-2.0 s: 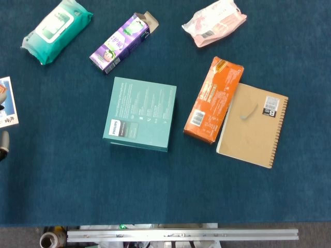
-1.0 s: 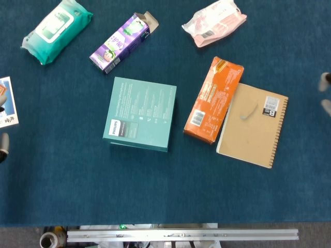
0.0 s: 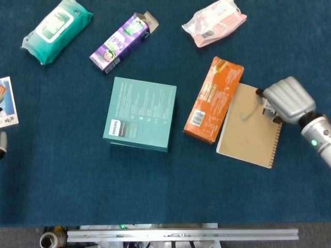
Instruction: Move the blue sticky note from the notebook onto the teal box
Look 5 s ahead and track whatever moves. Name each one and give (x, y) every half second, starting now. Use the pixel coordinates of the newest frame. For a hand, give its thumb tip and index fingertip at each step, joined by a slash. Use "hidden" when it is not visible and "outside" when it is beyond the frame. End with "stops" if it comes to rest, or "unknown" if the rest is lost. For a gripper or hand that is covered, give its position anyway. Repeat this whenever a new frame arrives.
blue sticky note: (250, 113) (250, 113) (250, 113) (249, 112) (246, 108) (228, 93) (190, 96) (165, 105) (152, 106) (145, 104) (145, 105)
left robot hand: (3, 133)/(3, 97) (1, 134)/(0, 98) outside outside outside (3, 135)/(4, 99) (14, 135)/(19, 98) (20, 142)/(25, 105) (19, 143)/(25, 106) (19, 144)/(25, 107) (16, 145)/(21, 108)
right robot hand: (266, 112)/(261, 103) (260, 115)/(254, 106) (258, 112)/(253, 106) (256, 111)/(252, 107) (254, 108)/(250, 104) (237, 92)/(234, 88) (200, 95)/(196, 91) (175, 104)/(171, 100) (161, 105)/(157, 101) (153, 103)/(148, 100) (154, 108)/(147, 103)

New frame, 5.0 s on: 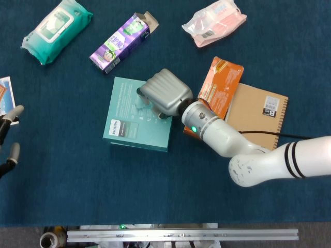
blue sticky note: (145, 105) (149, 109) (151, 108) (151, 108) (151, 108) (151, 108) (151, 108) (149, 109) (144, 110) stops
left robot hand: (16, 145)/(21, 108) (19, 144)/(25, 106) (40, 134)/(53, 100) (81, 127)/(103, 104) (118, 121)/(141, 106) (131, 120)/(151, 106) (126, 124)/(145, 110) (122, 125)/(139, 111) (119, 127)/(137, 113) (118, 128)/(136, 114) (118, 131)/(137, 117)
right robot hand: (154, 108)/(147, 103) (157, 111)/(151, 106) (186, 88)/(179, 79) (244, 66)/(238, 57) (267, 68)/(263, 60) (271, 69)/(267, 61) (274, 68)/(270, 61) (274, 69)/(270, 62) (274, 69)/(270, 62) stops

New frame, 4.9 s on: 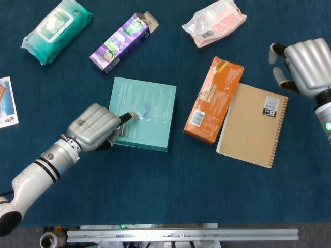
left robot hand: (118, 131)/(138, 117) (117, 130)/(136, 117) (115, 127)/(132, 113) (119, 127)/(136, 114) (122, 127)/(140, 113) (122, 124)/(140, 112) (118, 126)/(136, 113) (115, 129)/(134, 116) (116, 132)/(135, 119) (117, 134)/(136, 120) (109, 127)/(128, 110)
right robot hand: (276, 69)/(272, 62) (278, 69)/(274, 61) (278, 69)/(274, 61) (280, 68)/(276, 61) (282, 69)/(278, 61) (285, 68)/(281, 60) (283, 69)/(279, 61) (282, 68)/(279, 61) (283, 68)/(279, 61) (284, 68)/(281, 61) (304, 65)/(301, 56)

